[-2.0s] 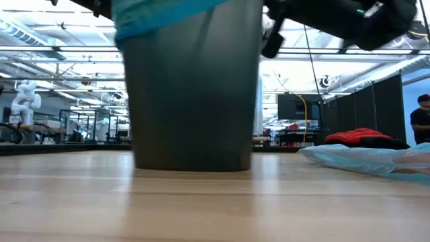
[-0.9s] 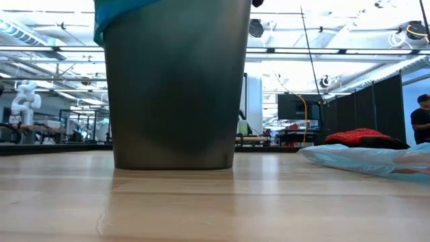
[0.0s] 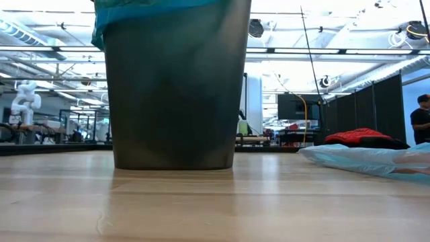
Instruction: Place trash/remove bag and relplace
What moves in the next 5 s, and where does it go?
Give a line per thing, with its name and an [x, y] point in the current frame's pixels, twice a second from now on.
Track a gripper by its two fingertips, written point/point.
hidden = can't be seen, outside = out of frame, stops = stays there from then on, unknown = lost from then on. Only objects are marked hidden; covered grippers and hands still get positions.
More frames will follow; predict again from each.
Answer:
dark gray trash bin: [175, 76] [175, 76] [175, 76] [175, 76] [175, 76] [175, 76] [175, 76] [165, 77] stops
teal trash bag: [171, 56] [171, 56] [171, 56] [171, 54] [170, 53] [170, 53] [170, 53] [161, 53] stops
robot's left gripper: outside [192, 2]/outside [207, 7]/[205, 4] outside [178, 13]/[178, 13] [173, 20]/[173, 20] [170, 24]/[170, 24] [170, 24]/[170, 24] [170, 24]/[170, 24] [167, 26]/[167, 26] [164, 26]/[164, 26]
robot's right gripper: outside outside outside outside [213, 8]/[213, 8] outside outside outside outside [222, 1]/[222, 1] outside

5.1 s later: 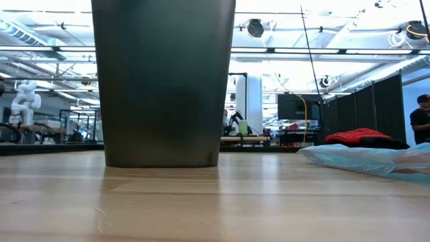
dark gray trash bin: [163, 77] [157, 79] [157, 81] [154, 83] [151, 85] [149, 87] stops
teal trash bag: [161, 50] [157, 51] [155, 55] [154, 60] [153, 65] [153, 68] [159, 64] [162, 66] [164, 71] stops
robot's left gripper: [164, 24]/[164, 24] [163, 20]/[163, 20] [163, 10]/[163, 10] [163, 11]/[164, 11] [164, 11]/[164, 11] [166, 10]/[166, 10] outside outside outside outside/[145, 1] [140, 34]/[136, 38]
robot's right gripper: outside outside outside [167, 17]/[166, 7] [166, 16]/[161, 1] [165, 24]/[163, 20] outside [197, 3]/[197, 3] [202, 14]/[202, 14] [204, 20]/[204, 20] [203, 19]/[203, 19]

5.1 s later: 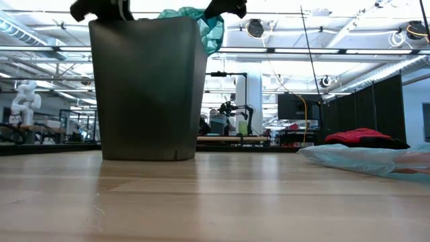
teal trash bag: [165, 72] [165, 72] [162, 67] [161, 63] [162, 60] [163, 59] [163, 58] [162, 58] [162, 56] [165, 53] [162, 53]
robot's left gripper: [141, 39]/[138, 43] [142, 42]/[141, 43] [143, 1]/[143, 1] outside outside outside outside outside outside outside outside
robot's right gripper: [203, 19]/[203, 19] [203, 19]/[203, 19] [203, 19]/[203, 19] [198, 9]/[198, 9] outside outside outside [204, 13]/[208, 7] [206, 4]/[206, 4] outside outside

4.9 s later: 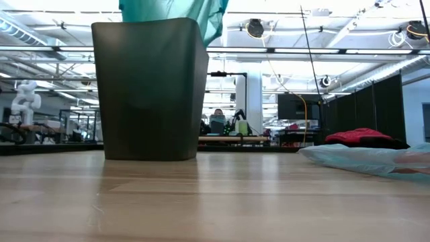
robot's right gripper: outside outside [197, 43]/[204, 60] [179, 48]/[182, 60] [184, 7]/[184, 8] outside [254, 29]/[251, 34] [238, 38]/[242, 40] outside outside outside

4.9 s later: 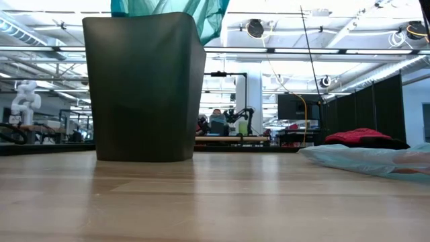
robot's left gripper: outside outside outside outside outside outside outside outside outside outside [156, 4]/[158, 3]

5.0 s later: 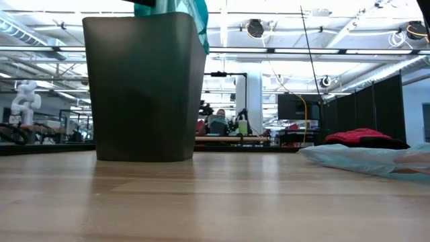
robot's left gripper: [156, 4]/[158, 3] [161, 15]/[162, 15] [158, 7]/[158, 7] outside outside outside outside outside outside outside outside

